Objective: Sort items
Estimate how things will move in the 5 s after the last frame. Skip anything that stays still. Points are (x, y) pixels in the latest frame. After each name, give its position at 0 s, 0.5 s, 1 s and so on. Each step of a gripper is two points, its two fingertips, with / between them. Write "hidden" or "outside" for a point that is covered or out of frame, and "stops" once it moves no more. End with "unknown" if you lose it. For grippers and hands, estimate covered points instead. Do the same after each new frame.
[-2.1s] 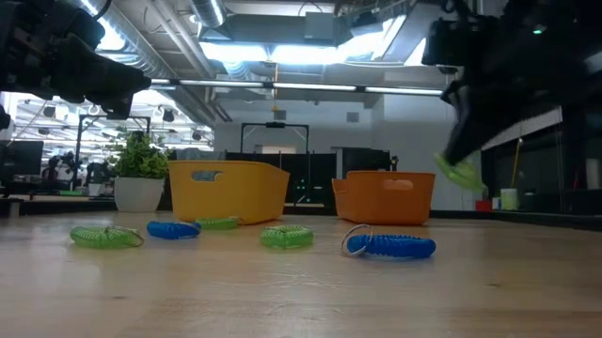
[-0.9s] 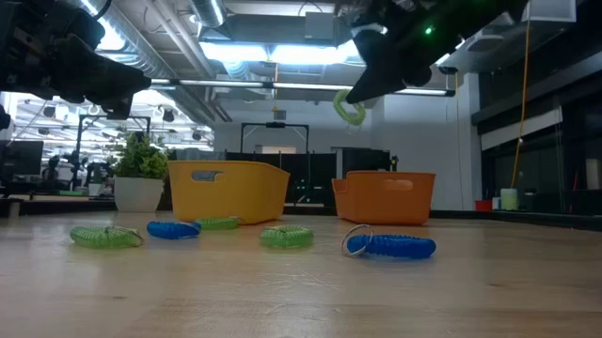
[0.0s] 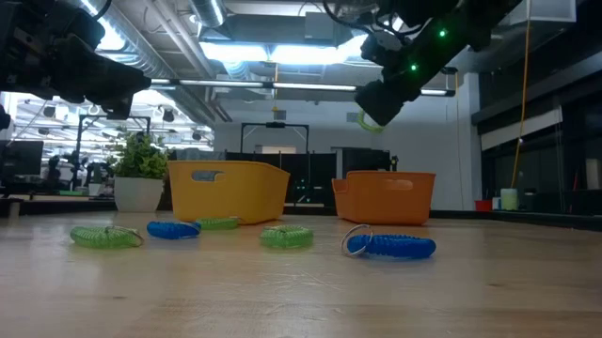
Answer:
green coil keychain: (372, 119) (380, 128) (388, 137) (387, 150) (379, 162) hidden hidden hidden hidden hidden hidden
robot's right gripper: (373, 112)/(373, 112) (386, 122)/(386, 121) (390, 131)/(390, 131) (385, 145)/(385, 145) (375, 159)/(377, 158) (377, 162)/(381, 161) (375, 165)/(385, 164) (365, 158)/(374, 159) (339, 120)/(342, 131) (332, 100)/(331, 112) (342, 72)/(331, 86)

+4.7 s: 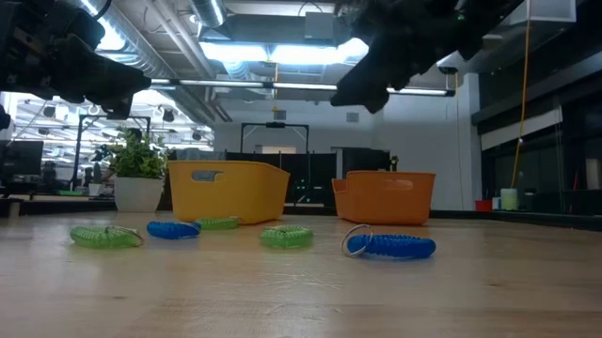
blue coil keychain: (389, 245) (389, 245) (389, 245) (389, 245) (389, 245) (389, 245) (389, 245) (368, 240) (349, 232) (341, 231) (340, 227)
robot's right gripper: (333, 88)/(328, 100) (345, 70)/(331, 86) (313, 120)/(305, 129) (291, 141)/(283, 145) (322, 165)/(316, 175) (380, 202)/(374, 214) (383, 254)/(381, 256) (343, 244)/(342, 236) (336, 234)/(333, 226) (333, 233)/(333, 232) (333, 232)/(333, 231)

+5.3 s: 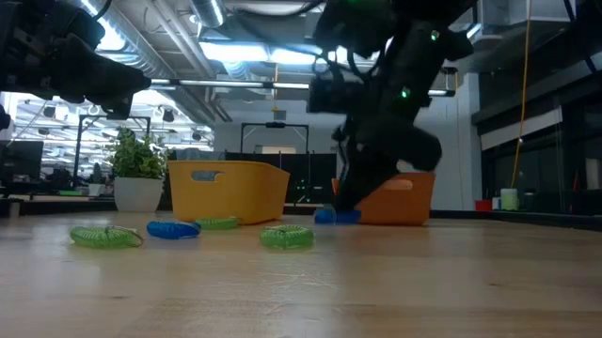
blue coil keychain: (337, 216) (305, 182) (273, 100) (247, 64) (247, 87) (247, 106) (249, 110) (254, 116) (256, 106) (253, 114) (247, 139)
robot's right gripper: (327, 210)/(326, 209) (296, 171)/(296, 171) (275, 94)/(275, 94) (252, 64)/(253, 64) (252, 96)/(253, 96) (252, 105)/(252, 105) (253, 108)/(254, 108) (257, 118)/(257, 118) (258, 99)/(259, 99) (261, 117)/(261, 117) (248, 155)/(249, 156)

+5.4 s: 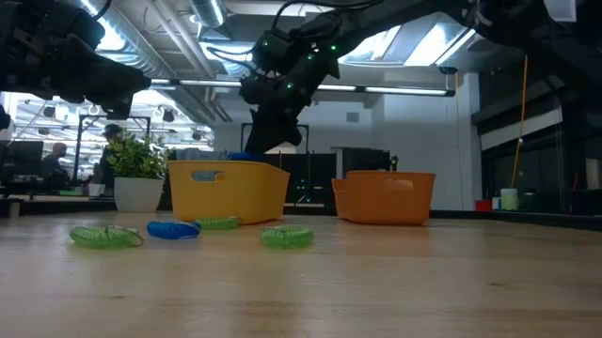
robot's right gripper: (246, 154)/(248, 155) (247, 155)/(251, 158) (278, 145)/(283, 148) (305, 106)/(310, 107) (360, 74)/(362, 70) (388, 76)/(385, 73) (393, 106)/(387, 112) (423, 141)/(412, 151) (426, 156)/(420, 167) (357, 178)/(349, 180) (290, 183)/(288, 185)

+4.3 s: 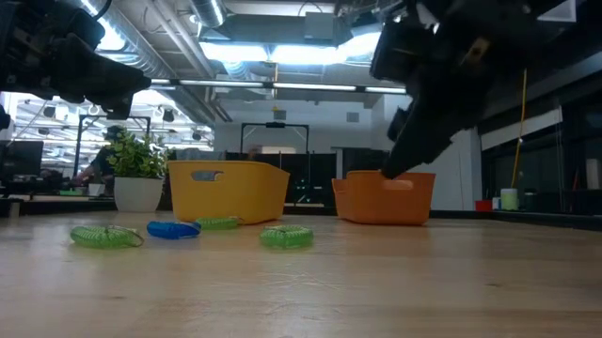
green coil keychain: (286, 237) (286, 237) (282, 237) (273, 237) (270, 237) (282, 235) (312, 226) (331, 190) (350, 153) (379, 113) (388, 90)
robot's right gripper: (376, 167)/(371, 175) (306, 171)/(302, 174) (296, 215)/(293, 214) (273, 217)/(273, 216) (257, 238)/(259, 237) (272, 247)/(272, 246) (310, 233)/(310, 233) (337, 209)/(337, 209) (341, 150)/(341, 150) (376, 112)/(375, 112) (384, 91)/(384, 91)

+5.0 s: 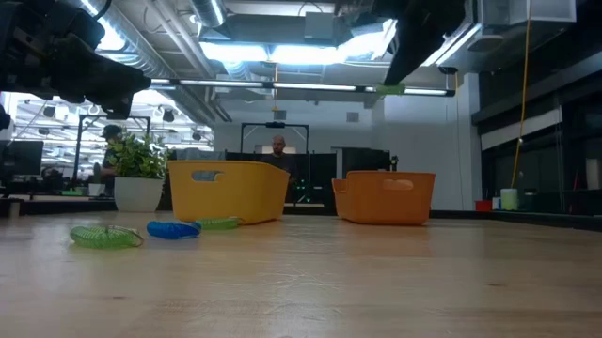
green coil keychain: (388, 90) (376, 100) (373, 104) (372, 107) (377, 132) (377, 133) (383, 140) (386, 160) hidden hidden hidden
robot's right gripper: (384, 91)/(384, 91) (374, 100)/(374, 100) (371, 102)/(371, 102) (372, 109)/(373, 109) (376, 132)/(376, 132) (377, 133)/(377, 133) (385, 137)/(386, 137) (385, 160)/(386, 160) (381, 162)/(384, 162) (366, 154)/(372, 156) (348, 134)/(351, 142)

